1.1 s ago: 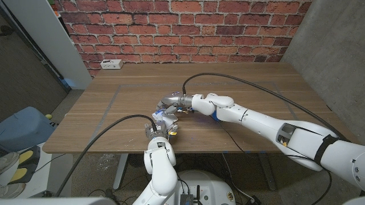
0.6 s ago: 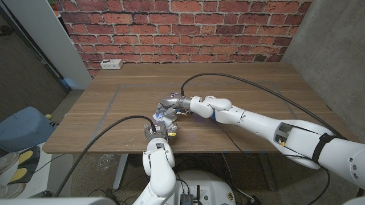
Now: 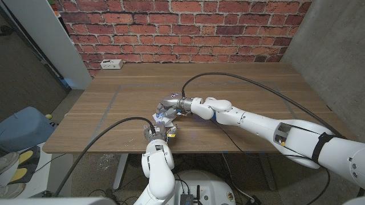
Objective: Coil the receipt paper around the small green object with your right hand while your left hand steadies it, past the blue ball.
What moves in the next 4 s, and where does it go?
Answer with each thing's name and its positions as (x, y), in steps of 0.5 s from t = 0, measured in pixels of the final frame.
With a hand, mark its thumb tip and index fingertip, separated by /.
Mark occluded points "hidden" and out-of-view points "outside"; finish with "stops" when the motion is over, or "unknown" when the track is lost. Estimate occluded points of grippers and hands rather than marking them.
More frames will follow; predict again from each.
left robot hand: (175, 126)/(164, 122) (175, 125)/(164, 122) (174, 125)/(163, 123) (174, 126)/(163, 123) (173, 124)/(166, 118) (172, 114)/(164, 107) (168, 105)/(161, 98) (164, 95)/(158, 88) (158, 86)/(156, 81)
right robot hand: (165, 114)/(157, 114) (163, 118)/(158, 113) (160, 117)/(157, 105) (160, 106)/(157, 96) (162, 95)/(160, 87) (168, 84)/(167, 79) (175, 76)/(174, 71) (182, 69)/(181, 66) (193, 65)/(193, 61)

